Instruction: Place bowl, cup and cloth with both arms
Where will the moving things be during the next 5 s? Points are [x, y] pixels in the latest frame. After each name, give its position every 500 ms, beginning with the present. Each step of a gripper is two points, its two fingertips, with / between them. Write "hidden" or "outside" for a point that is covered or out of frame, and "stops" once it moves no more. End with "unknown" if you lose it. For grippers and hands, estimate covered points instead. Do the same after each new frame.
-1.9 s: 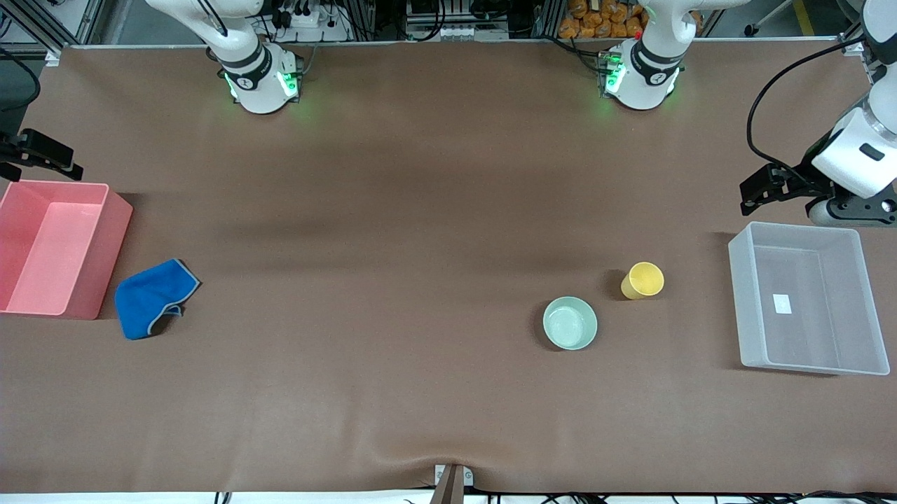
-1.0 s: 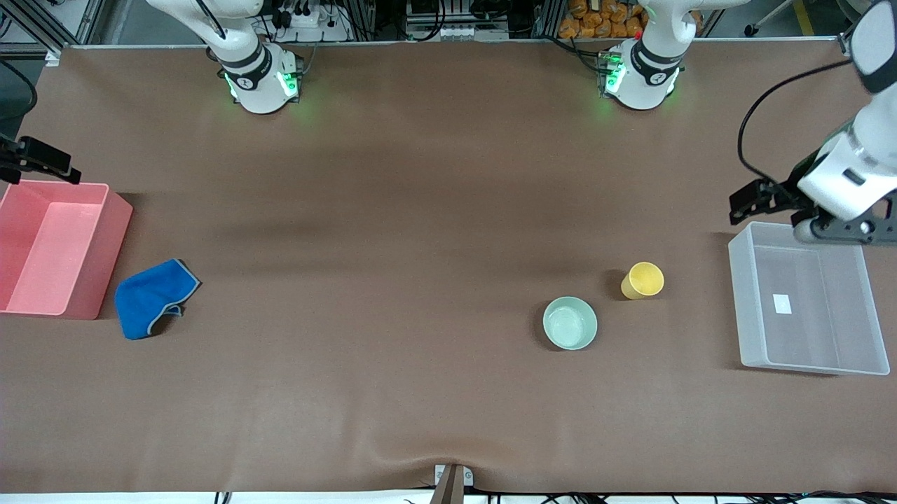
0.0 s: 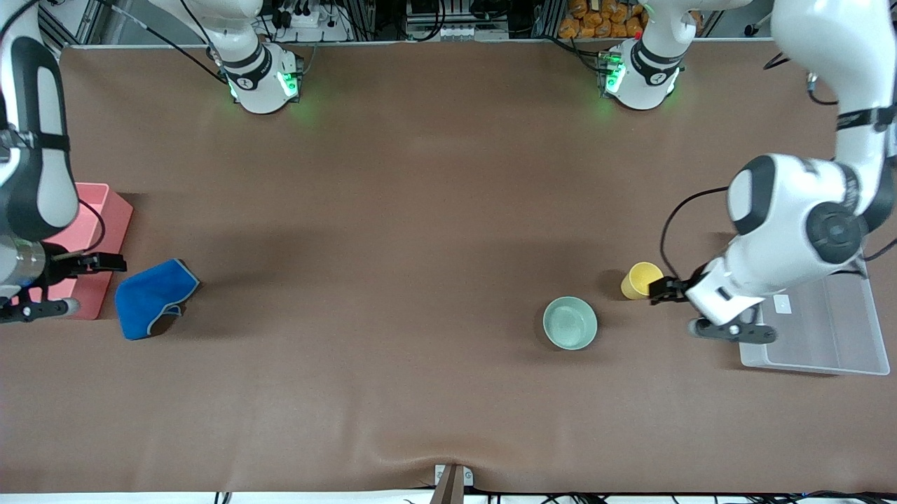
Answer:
pale green bowl: [570, 323] [570, 323] [570, 323] [568, 323] [565, 322] [577, 347] [670, 346] [780, 325] [814, 302] [796, 284] [791, 276]
blue cloth: [154, 297] [154, 297] [154, 297] [154, 297] [154, 297] [156, 297] [161, 294] [144, 284] [112, 261] [78, 233] [32, 218]
robot's left gripper: [653, 300]/[698, 305] [606, 318]/[647, 324] [580, 330]/[618, 335] [584, 334]/[599, 335] [582, 335]/[590, 336] [601, 347]/[602, 347] [682, 348]/[684, 347] [827, 325]/[828, 325] [855, 295]/[857, 295] [825, 284]/[826, 284] [819, 276]/[821, 276]
robot's right gripper: [76, 273]/[122, 266] [80, 293]/[123, 284] [93, 304]/[132, 292] [106, 302]/[143, 291] [115, 296]/[149, 288] [129, 293]/[152, 287] [149, 285]/[149, 285] [135, 273]/[136, 273] [110, 249]/[111, 249] [65, 219]/[66, 218] [14, 203]/[15, 203]

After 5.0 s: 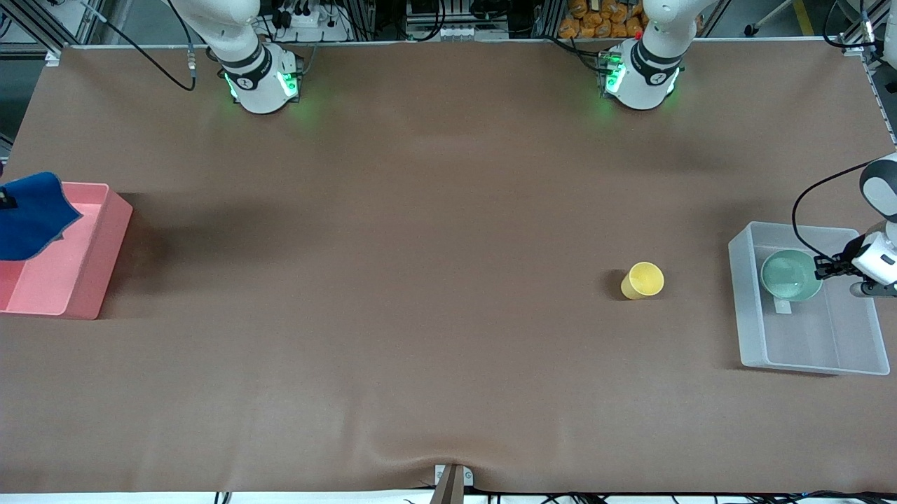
yellow cup: [642, 280] [642, 280] [642, 280] [642, 280] [642, 280] [642, 280] [643, 281] [659, 290] [709, 299] [798, 308] [818, 324]
blue cloth: [29, 217] [20, 217] [30, 220] [45, 228] stops
robot's left gripper: [819, 276]/[820, 276] [803, 287]/[821, 288] [817, 301]/[865, 305] [734, 304]/[779, 305] [667, 279]/[709, 280] [658, 276]/[698, 277] [648, 280]/[676, 281] [663, 289]/[664, 289] [720, 301]/[721, 301] [827, 305]/[829, 305] [838, 326]/[839, 326]
robot's right gripper: [12, 203]/[13, 202] outside [14, 209]/[15, 208] [30, 218]/[32, 217] outside/[23, 223] outside/[21, 223] [24, 225]/[76, 219] [51, 195]/[106, 193] [46, 159]/[99, 163] [39, 156]/[94, 156] [35, 155]/[90, 154]

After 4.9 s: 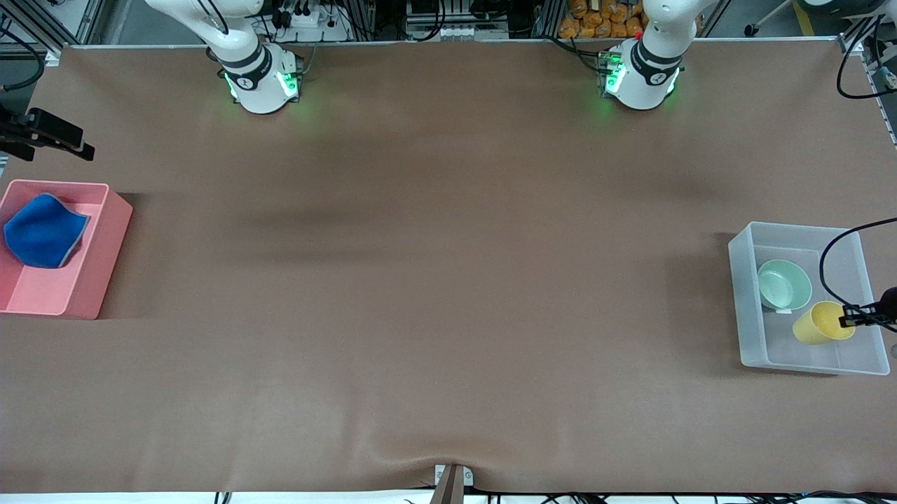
yellow cup: [823, 322] [803, 330] [790, 337] stops
robot's left gripper: [844, 323]/[845, 323] [814, 331]/[815, 331] [803, 336]/[807, 337] [796, 341]/[830, 343] [832, 331]/[880, 333] [863, 316]/outside [837, 309]/[888, 306] [768, 283]/[824, 282] [770, 235]/[827, 234] [752, 189]/[809, 190] [757, 187]/[814, 187]

